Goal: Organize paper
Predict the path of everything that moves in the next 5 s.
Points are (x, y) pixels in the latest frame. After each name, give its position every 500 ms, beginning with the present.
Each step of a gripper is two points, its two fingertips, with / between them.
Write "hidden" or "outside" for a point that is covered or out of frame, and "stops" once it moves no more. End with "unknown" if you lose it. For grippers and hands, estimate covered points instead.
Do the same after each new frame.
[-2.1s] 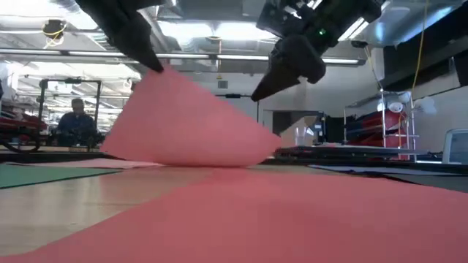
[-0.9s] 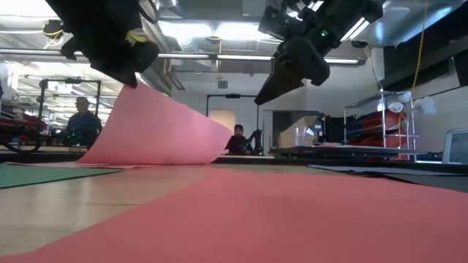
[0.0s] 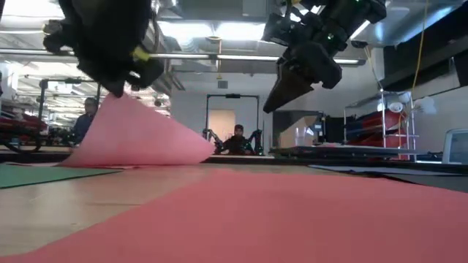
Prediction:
pink paper sheet: (133, 139) (139, 148) (135, 156) (131, 158) (123, 162) (121, 163) (120, 163) (118, 163) (116, 163) (109, 163) (107, 163)
left gripper: (117, 97)/(121, 96) (114, 125)/(118, 123) (137, 141)/(141, 140) (132, 142)/(151, 146) (152, 149)/(173, 151) (198, 149)/(211, 152) (216, 151)/(220, 150) (205, 158)/(210, 157) (195, 165)/(199, 164) (186, 165)/(191, 164) (183, 161)/(187, 160)
right gripper: (266, 113)/(263, 110) (270, 115)/(266, 112) (270, 115)/(266, 112) (270, 117)/(267, 113) (270, 116)/(266, 112) (270, 116)/(267, 112) (271, 117)/(268, 114) (272, 119)/(268, 116) (272, 121)/(269, 118) stops

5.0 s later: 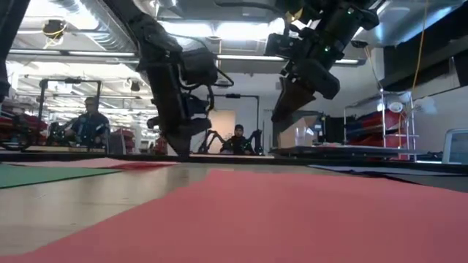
pink paper sheet: (107, 163) (102, 162) (99, 162) stops
left gripper: (183, 161)/(187, 160) (172, 167)/(177, 167) (167, 167)/(173, 167) (144, 162)/(150, 161) (121, 157)/(126, 156) (99, 169)/(104, 169) (99, 169)/(104, 169) (98, 169)/(104, 169) (108, 170)/(114, 170) (160, 176)/(166, 174) (213, 182)/(218, 178)
right gripper: (274, 122)/(271, 119) (274, 122)/(271, 119) (274, 122)/(271, 119) (274, 122)/(271, 119) (274, 121)/(271, 119) (274, 122)/(271, 119) (274, 122)/(271, 119) (274, 122)/(271, 119) (276, 121)/(273, 118) (285, 114)/(282, 111) (295, 107)/(292, 104)

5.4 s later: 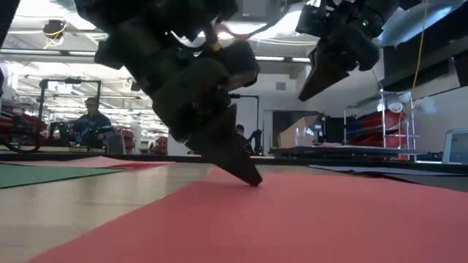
red paper stack: (278, 217) (266, 215) (253, 213) (248, 212) (247, 212) (247, 212) (243, 214) (235, 217) (231, 218) stops
left gripper: (254, 186)/(260, 182) (231, 184)/(237, 180) (208, 182)/(214, 179) (208, 164)/(214, 160) (229, 162)/(234, 159) (242, 181)/(249, 176) (235, 192)/(244, 186) (222, 197)/(231, 191) (208, 156)/(218, 151) outside outside
right gripper: (302, 102)/(299, 99) (303, 102)/(300, 99) (303, 103)/(300, 100) (304, 103)/(301, 101) (305, 104)/(302, 101) (306, 104)/(303, 101) (307, 105)/(304, 102) (307, 105)/(304, 102) (307, 105)/(304, 102) (296, 96)/(293, 93) (290, 92)/(287, 89)

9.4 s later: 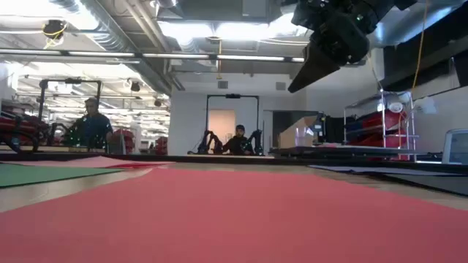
right gripper: (291, 93)/(288, 90) (294, 93)/(291, 90) (295, 94)/(292, 90) (295, 94)/(292, 90) (295, 94)/(292, 90) (216, 105)/(215, 102) (140, 124)/(141, 121) (99, 149)/(101, 147) (101, 164)/(105, 162) (97, 170)/(100, 169) (98, 170)/(102, 169)

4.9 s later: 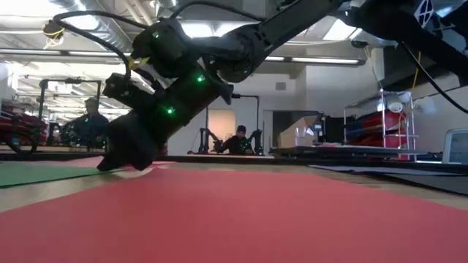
green paper sheet: (41, 172) (41, 172) (40, 171) (39, 170) (36, 165) (36, 164) (42, 172) (41, 174) stops
right gripper: (98, 170)/(102, 169) (98, 170)/(102, 169) (95, 170)/(98, 170) (91, 171)/(95, 170) (89, 171)/(93, 170) (87, 164)/(91, 163) (80, 157)/(83, 155) (69, 166)/(73, 164) (58, 175)/(62, 174) (63, 158)/(66, 156) (70, 153)/(73, 150)

